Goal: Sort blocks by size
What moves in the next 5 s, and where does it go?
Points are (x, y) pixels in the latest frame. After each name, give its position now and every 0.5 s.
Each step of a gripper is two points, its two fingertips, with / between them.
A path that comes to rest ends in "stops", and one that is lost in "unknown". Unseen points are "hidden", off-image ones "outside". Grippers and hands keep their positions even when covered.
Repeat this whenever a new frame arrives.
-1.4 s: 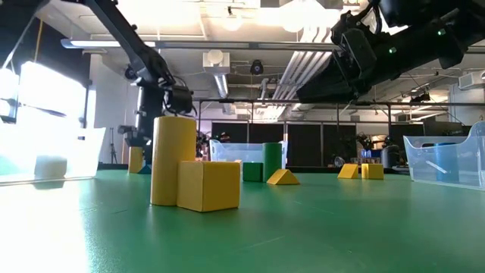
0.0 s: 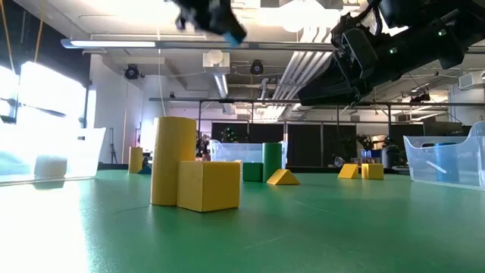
blue cube: (234, 35) (139, 78) (44, 121) (8, 154) (15, 165) stops
yellow triangular block: (349, 171) (349, 171) (349, 171) (349, 171) (349, 171) (349, 171) (349, 171) (349, 171) (343, 170) (315, 148) (271, 126)
robot's left gripper: (237, 34)/(243, 33) (157, 56)/(163, 55) (39, 91)/(49, 93) outside/(5, 164) (20, 160)/(32, 163) (101, 115)/(110, 109) (178, 49)/(186, 39) (204, 76)/(216, 70) (213, 89)/(227, 85) stops
robot's right gripper: (298, 97)/(300, 104) (297, 94)/(299, 102) (297, 93)/(299, 100) (298, 92)/(299, 99) (296, 91)/(298, 99) (298, 96)/(300, 102) (338, 131)/(341, 131) (349, 172)/(355, 171) (345, 181)/(349, 180) (315, 147)/(316, 147) (273, 113)/(273, 113)

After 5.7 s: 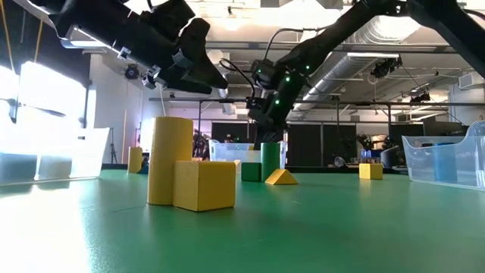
yellow triangular block: (253, 149) (241, 160) (234, 167) stops
red cylinder: hidden hidden hidden hidden hidden hidden hidden hidden hidden (476, 106) (473, 148)
robot's right gripper: (255, 149)/(256, 149) (265, 117)/(268, 119) (351, 61)/(345, 66) outside outside outside outside outside outside outside/(483, 105) (483, 146)/(474, 145)

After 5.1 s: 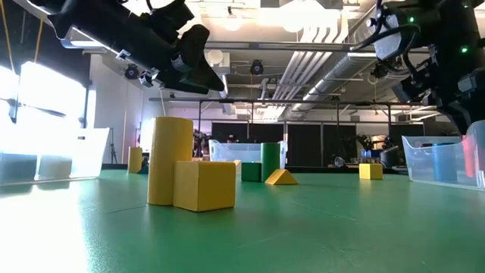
robot's left gripper: (210, 91)/(224, 88) (210, 91)/(224, 88) (214, 85)/(229, 79) (231, 33)/(244, 21) (263, 2)/outside outside outside (306, 48)/(297, 15) (277, 87)/(228, 69) (243, 156)/(183, 164) (254, 172)/(204, 186)
robot's right gripper: outside/(477, 148) (481, 148)/(469, 147) (425, 102)/(419, 103) (374, 64)/(363, 73) (362, 49)/(349, 64) (367, 49)/(350, 61) (368, 52)/(350, 61) (362, 60)/(347, 70) (363, 65)/(348, 76) (363, 66)/(348, 78) (363, 73)/(349, 83)

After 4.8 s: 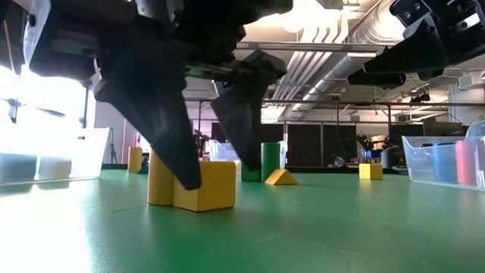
yellow cube: (205, 186) (205, 186) (206, 185) (264, 133) (244, 101) (163, 88) (83, 83) (27, 139) (40, 153) (53, 167) (53, 167)
robot's left gripper: (255, 169)/(200, 184) (241, 187)/(188, 200) (251, 189)/(218, 199) (282, 162)/(260, 169) (326, 75)/(324, 76) (183, 90)/(179, 92) (93, 94)/(92, 94) (34, 135)/(34, 138) (41, 117)/(39, 117) (163, 89)/(170, 87) (135, 125)/(148, 127)
robot's right gripper: (363, 70)/(349, 81) (363, 72)/(349, 83) (363, 72)/(349, 83) (363, 72)/(349, 83) (363, 72)/(349, 83) (364, 73)/(349, 84) (364, 73)/(349, 84) (364, 73)/(349, 83) (360, 73)/(347, 83) (350, 78)/(341, 87) (349, 80)/(340, 89)

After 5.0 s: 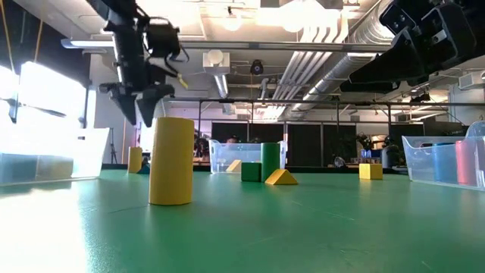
yellow cylinder: (136, 160) (136, 160) (136, 160) (136, 160) (136, 159) hidden (281, 11) hidden hidden hidden hidden
robot's left gripper: (135, 125)/(148, 127) (129, 144)/(145, 149) (129, 159)/(144, 163) (130, 161)/(138, 163) (134, 150)/(140, 152) (226, 101)/(231, 97) outside outside outside outside outside
robot's right gripper: (349, 80)/(340, 89) (349, 80)/(340, 89) (349, 80)/(341, 89) (349, 80)/(340, 89) (349, 81)/(341, 91) (349, 76)/(340, 80) outside outside outside outside outside

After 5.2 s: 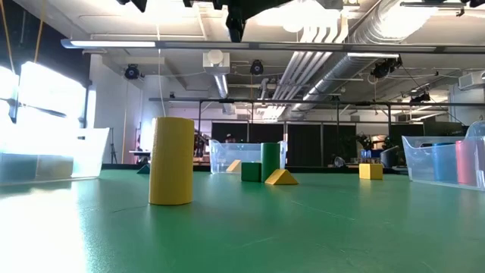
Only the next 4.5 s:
yellow cylinder: hidden hidden hidden hidden (463, 127) (458, 130) (454, 133) (451, 143) (452, 158) (451, 161)
robot's left gripper: outside outside (273, 19)/(280, 3) (258, 40)/(266, 30) (258, 56)/(266, 51) (259, 60)/(267, 56) stops
robot's right gripper: outside outside (351, 33)/(342, 36) (431, 80)/(425, 83) (472, 128)/(469, 128) (453, 136)/(453, 135) (452, 137)/(451, 135) (450, 144)/(450, 143) (457, 153)/(456, 152) (458, 138)/(456, 134)

